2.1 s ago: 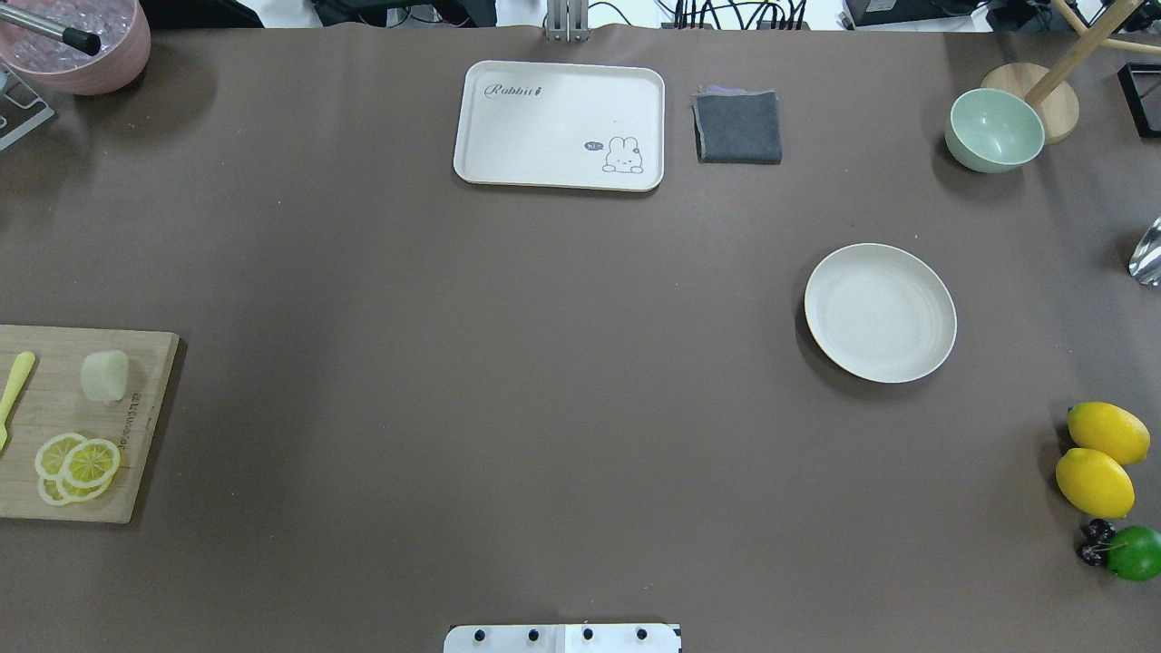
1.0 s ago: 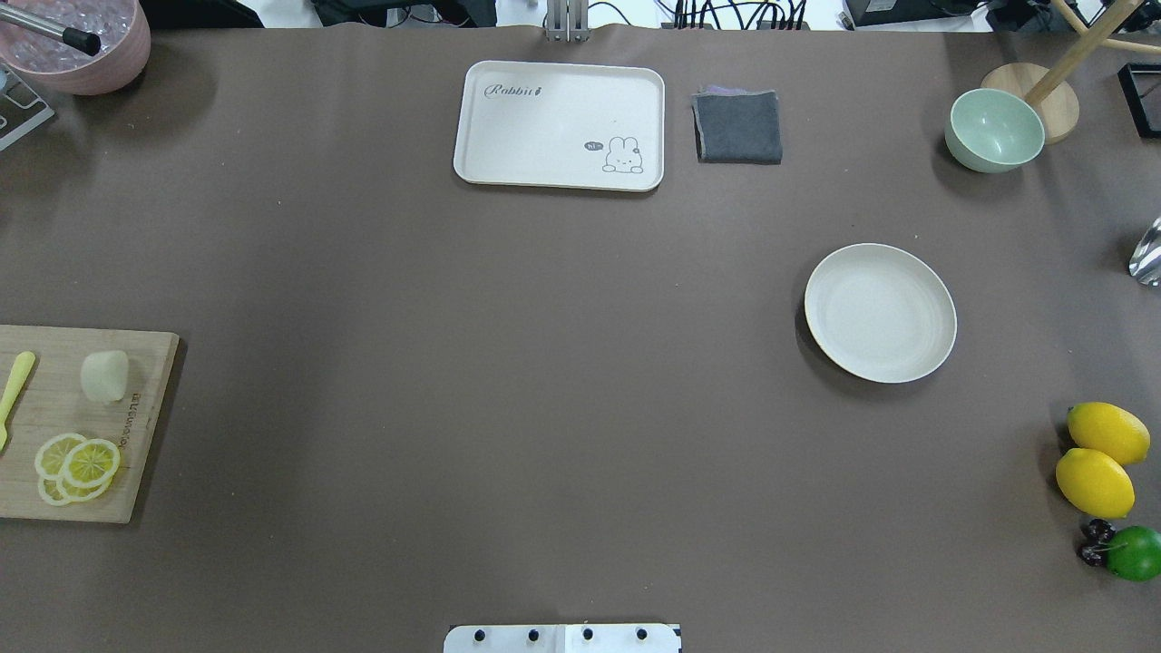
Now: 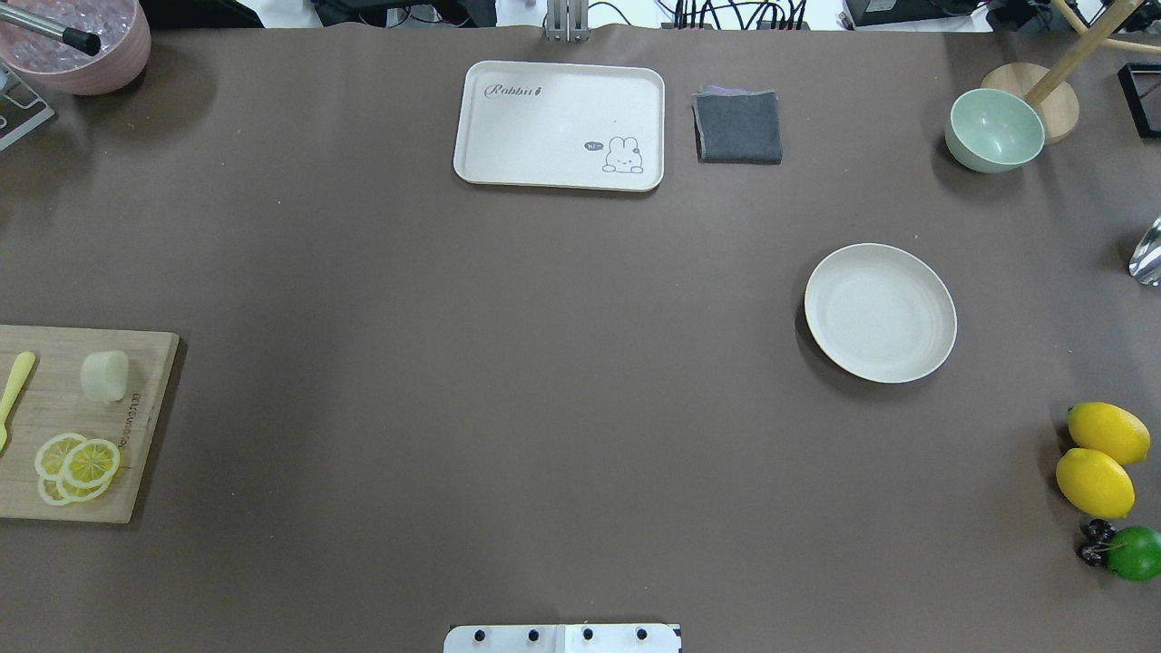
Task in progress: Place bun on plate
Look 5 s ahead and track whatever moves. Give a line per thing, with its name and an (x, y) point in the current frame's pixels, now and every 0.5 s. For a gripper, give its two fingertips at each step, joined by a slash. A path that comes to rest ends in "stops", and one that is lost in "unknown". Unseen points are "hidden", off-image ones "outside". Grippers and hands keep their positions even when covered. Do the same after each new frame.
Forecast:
round white plate: (880, 312) (880, 312) (880, 312) (880, 312) (880, 312) (880, 312) (880, 312) (881, 310) (885, 301) (887, 294) (840, 290)
robot's right gripper: outside outside outside outside outside (1122, 318)/outside (1006, 301)/(1057, 298) (950, 298)/(995, 293) (934, 293)/(964, 292) (935, 296)/(943, 296) (914, 284)/(917, 284)

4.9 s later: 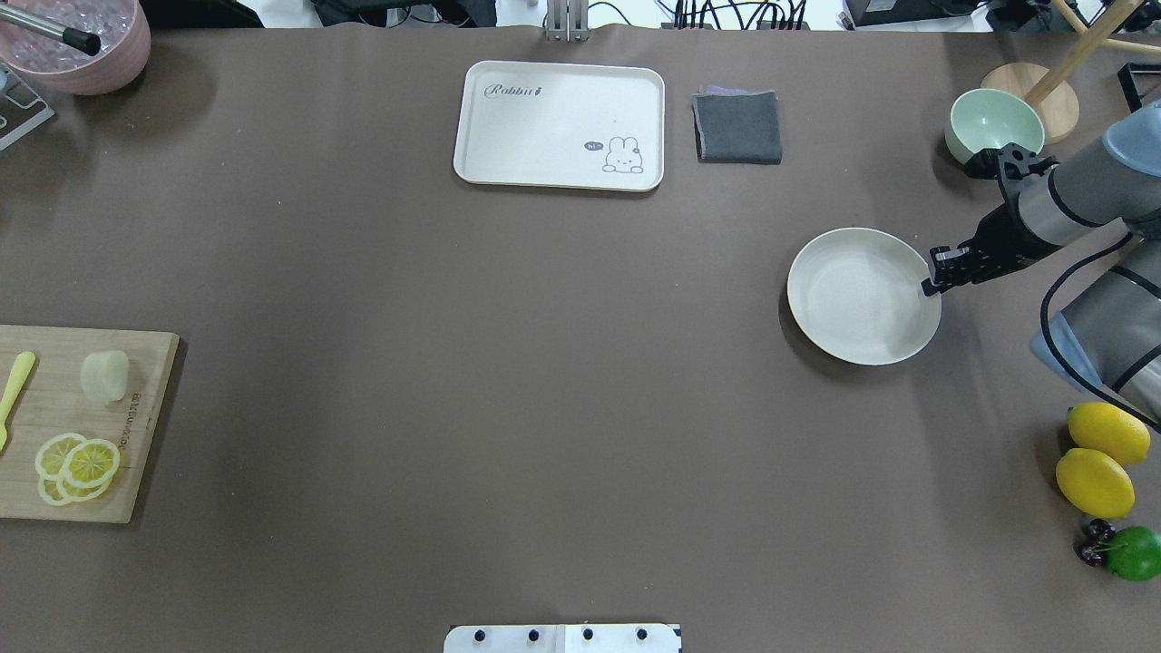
round white plate: (864, 296) (763, 273) (609, 308) (569, 346) (566, 356) stops
small white bun: (105, 375) (105, 375) (105, 375) (105, 375) (105, 375) (105, 375) (105, 375) (104, 373) (149, 339) (268, 304) (433, 304)
robot's left gripper: outside outside outside outside/(55, 259) (33, 330)/(105, 321) (56, 375)/(125, 364) (63, 388)/(123, 379) (93, 385)/(111, 382) (132, 358)/(139, 358) (257, 292)/(263, 290) (431, 306)/(439, 304)
robot's right gripper: (924, 289)/(928, 289) (835, 269)/(838, 270) (685, 310)/(688, 310) (640, 348)/(643, 348) (639, 355)/(642, 355) (623, 348)/(660, 355) (609, 337)/(670, 352) (612, 322)/(673, 339) (670, 283)/(730, 305) (788, 262)/(846, 282) (912, 264)/(970, 274)

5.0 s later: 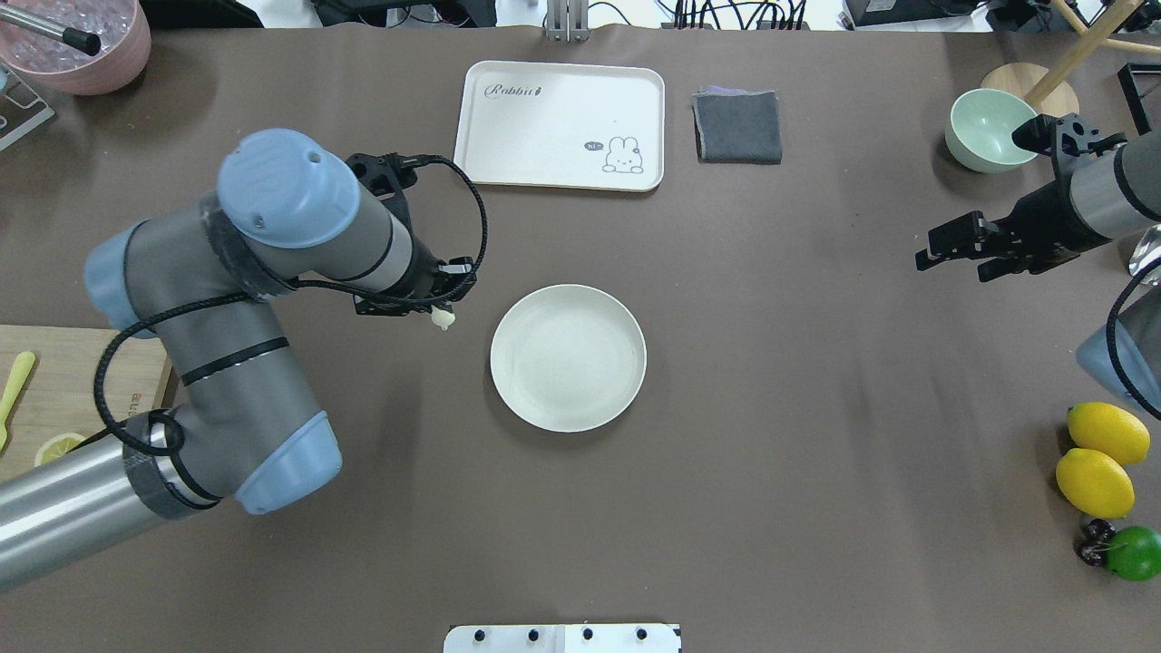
small white bun: (441, 305) (517, 325) hidden hidden hidden hidden (555, 366) stops
robot's left gripper: (436, 307)/(444, 305) (518, 331)/(525, 330) (553, 358)/(562, 357) (558, 371)/(569, 369) (550, 374)/(583, 368) (541, 366)/(589, 357) (421, 285)/(475, 283) (123, 173)/(198, 194) outside outside outside
robot's right gripper: (916, 264)/(974, 274) (960, 268)/(1018, 276) (967, 264)/(1025, 272) (967, 265)/(1025, 272) (966, 265)/(1024, 272) (961, 263)/(1019, 271) (966, 265)/(1023, 272) (1044, 248)/(1106, 246) outside outside outside

